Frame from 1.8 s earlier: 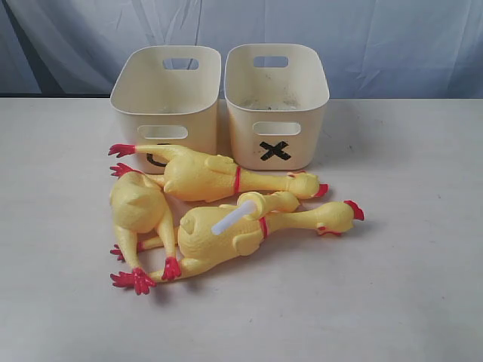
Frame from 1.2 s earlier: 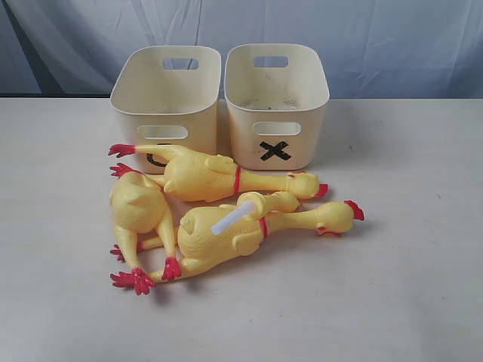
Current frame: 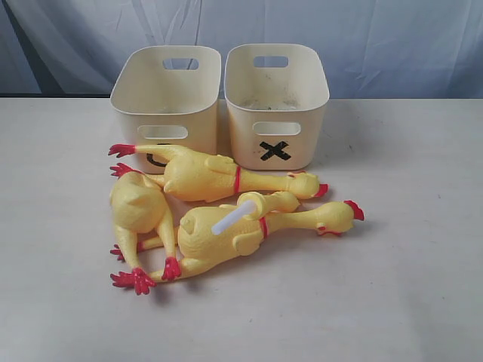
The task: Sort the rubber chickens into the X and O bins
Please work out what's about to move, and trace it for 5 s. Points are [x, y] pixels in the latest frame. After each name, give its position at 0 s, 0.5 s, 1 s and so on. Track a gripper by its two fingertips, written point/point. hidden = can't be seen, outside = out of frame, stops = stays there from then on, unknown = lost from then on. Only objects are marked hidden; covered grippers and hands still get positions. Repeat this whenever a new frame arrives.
robot's right gripper: outside outside outside outside outside [395, 168]/[395, 168] [298, 238]/[301, 195] [250, 231]/[245, 188] [254, 227]/[252, 171] [259, 234]/[256, 180] [248, 218]/[249, 168]

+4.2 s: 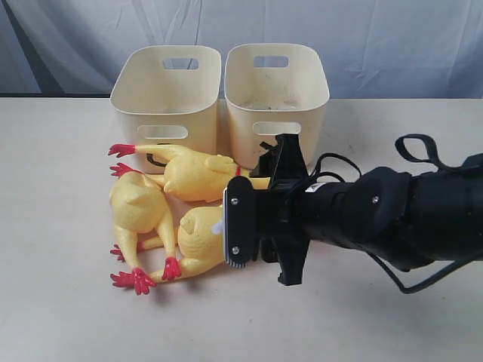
rubber chicken head with white tube: [260, 207] [259, 207] [258, 206] [257, 203] [257, 198] [260, 178] [265, 140] [274, 88] [283, 49] [286, 50] [282, 78]
robot's right gripper: [256, 232]/[254, 176] [258, 227]/[257, 173] [248, 219]/[249, 169] [247, 216]/[248, 178] [247, 213]/[248, 182] [245, 189]/[249, 158] [243, 146]/[255, 112] [246, 62]/[270, 29] [276, 35]/[307, 21] [264, 34]/[302, 30] [256, 40]/[305, 34]

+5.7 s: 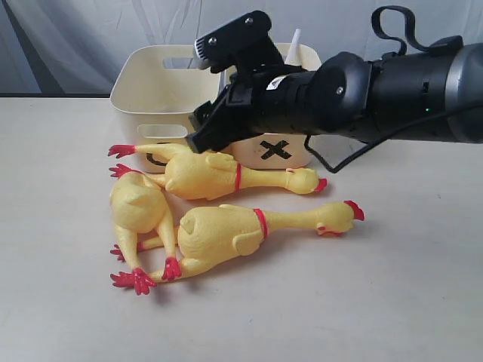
headless rubber chicken body: [140, 219] [140, 219] [140, 219] [140, 219] [140, 219] [140, 219] [140, 219] [140, 219] [139, 220] [132, 212] [116, 188]
robot's right gripper: [194, 120]/[234, 94] [149, 165]/[186, 127] [120, 219]/[134, 164] [121, 217]/[138, 165] [120, 217]/[139, 165] [105, 202]/[126, 152] [93, 209]/[125, 169] [107, 218]/[142, 175] [115, 220]/[140, 189] [116, 221]/[138, 192] [90, 194]/[116, 163]

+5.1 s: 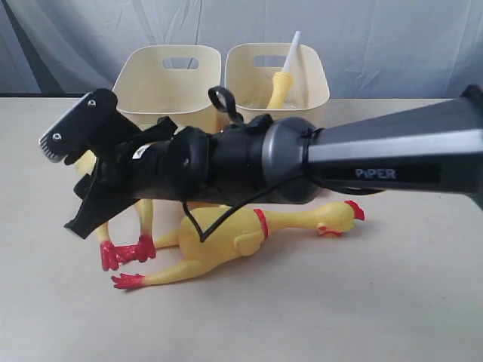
headless rubber chicken body: [113, 183] [133, 99] [209, 34] [254, 23] [249, 24] [260, 32] [270, 39] [275, 43] [272, 54] [263, 81] [255, 98]
robot's right gripper: [83, 187]/[110, 156] [87, 78]/[122, 50] [206, 8]/outside [231, 2]/outside [230, 8]/outside [256, 22]/[283, 5] [255, 34]/[281, 16] [255, 37]/[281, 20] [254, 38]/[282, 20] [253, 39]/[286, 18] [257, 33]/[291, 14]

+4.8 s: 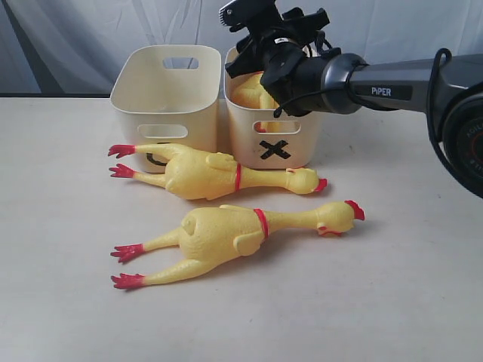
robot's left gripper: outside outside outside outside outside outside outside [67, 143]/[67, 143] [55, 137]/[55, 137] [48, 117]/[49, 117] [142, 143]/[142, 143]
robot's right gripper: [253, 39]/[287, 19] [291, 2]/[293, 1] outside outside [362, 1]/[363, 1] [402, 109]/[403, 109] [406, 182]/[406, 181] [397, 198]/[398, 198] stops

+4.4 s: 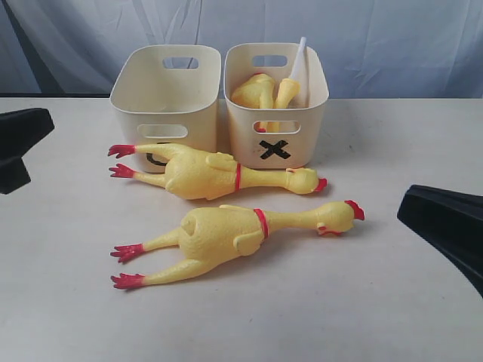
whole yellow rubber chicken: [232, 237] [232, 237] [232, 237] [232, 237] [232, 237] [232, 237] [232, 237] [232, 237] [226, 244] [219, 243] [211, 210]
robot's left gripper: [49, 117]/[50, 117] [121, 142]/[121, 142] [212, 166]/[212, 167] [265, 202]/[265, 202] [288, 211]/[288, 211] [302, 217]/[302, 217] [305, 182]/[309, 190] [288, 201]/[304, 237] [280, 218]/[288, 246] [272, 231]/[277, 251] [256, 188]/[263, 205]

